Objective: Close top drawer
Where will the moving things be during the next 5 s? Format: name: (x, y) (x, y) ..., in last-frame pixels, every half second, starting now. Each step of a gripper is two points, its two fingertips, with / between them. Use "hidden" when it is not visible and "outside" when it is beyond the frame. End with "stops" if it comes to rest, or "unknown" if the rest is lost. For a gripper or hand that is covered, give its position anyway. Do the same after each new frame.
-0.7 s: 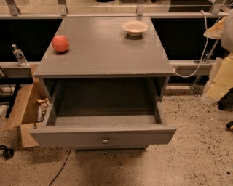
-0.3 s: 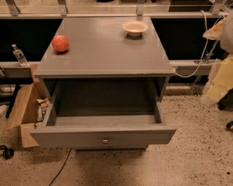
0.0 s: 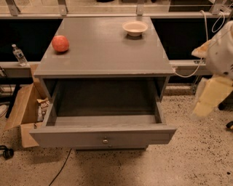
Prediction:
robot gripper with yellow fingers: (192, 54)/(195, 118) (181, 73)/(184, 135) (168, 90)/(173, 150) (155, 107)/(164, 165) (151, 114)/(162, 172) (144, 133)/(154, 180) (141, 143)/(149, 178) (140, 150)/(146, 170) (139, 157)/(143, 163) (139, 150)/(143, 156) (138, 140)/(142, 145)

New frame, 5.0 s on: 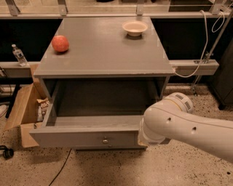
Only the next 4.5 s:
gray top drawer: (104, 111) (104, 106) (105, 102) (105, 99) (105, 96) (105, 94) (105, 92) (105, 90) (105, 89) (105, 88)
robot gripper with yellow fingers: (138, 140)/(142, 145) (133, 132)/(136, 137) (131, 128)/(134, 132) (131, 124)/(133, 128) (130, 119)/(133, 124) (130, 114)/(133, 118) (129, 110)/(133, 114) (128, 106)/(132, 110) (127, 102)/(131, 106) (127, 100)/(130, 104)

